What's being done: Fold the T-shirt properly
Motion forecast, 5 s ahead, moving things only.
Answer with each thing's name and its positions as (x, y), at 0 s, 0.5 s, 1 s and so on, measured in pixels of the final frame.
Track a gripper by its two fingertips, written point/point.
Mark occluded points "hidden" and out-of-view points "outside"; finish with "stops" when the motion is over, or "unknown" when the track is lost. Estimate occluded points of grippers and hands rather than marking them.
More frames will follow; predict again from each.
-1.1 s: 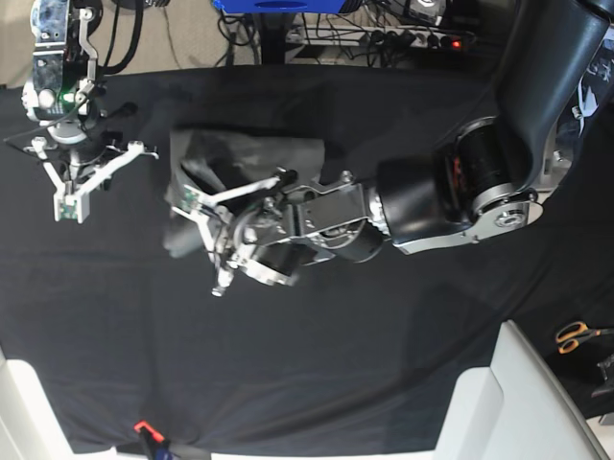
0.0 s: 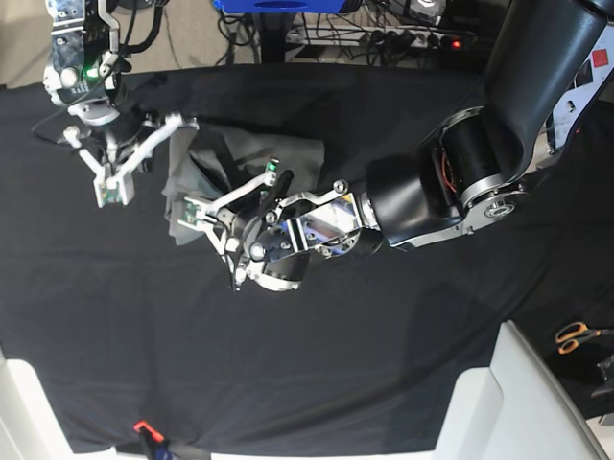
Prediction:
grey T-shirt: (246, 191) (246, 191) (247, 193) (250, 200) (252, 205) (251, 209) (250, 216) stops
robot's left gripper: (238, 208)/(241, 201) (239, 211)/(241, 203) (239, 212)/(242, 204) (250, 233)/(254, 220) (251, 248)/(262, 212) (249, 276)/(266, 219) (253, 299)/(267, 241) (265, 368)/(260, 306) (288, 231)/(288, 231) (294, 172)/(294, 172) (305, 150)/(305, 149)
robot's right gripper: (149, 169)/(149, 169) (203, 141)/(203, 141) (211, 175)/(211, 175) (212, 191)/(211, 192) (225, 200)/(225, 201) (226, 221)/(226, 221) (232, 241)/(232, 241) (226, 287)/(226, 287) (203, 211)/(203, 211) (199, 189)/(199, 189) (198, 180)/(198, 180)

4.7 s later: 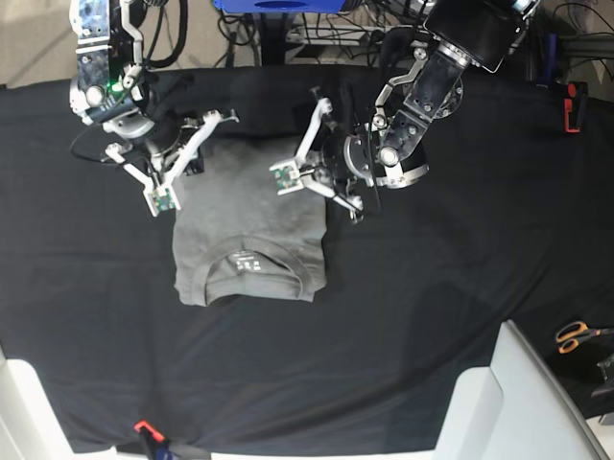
robot's left gripper: (301, 158)/(301, 158) (321, 149)/(321, 149) (468, 143)/(468, 142) (460, 147)/(460, 147) (452, 136)/(452, 136) (446, 127)/(446, 126) (447, 123)/(446, 123) (433, 134)/(432, 134) (457, 46)/(457, 45) outside outside
robot's right gripper: (199, 176)/(199, 176) (198, 187)/(197, 187) (203, 192)/(202, 192) (193, 176)/(193, 176) (287, 238)/(287, 238) (302, 261)/(302, 262) (283, 279)/(283, 279) (269, 300)/(269, 300) (149, 150)/(148, 150) (125, 27)/(124, 27) outside

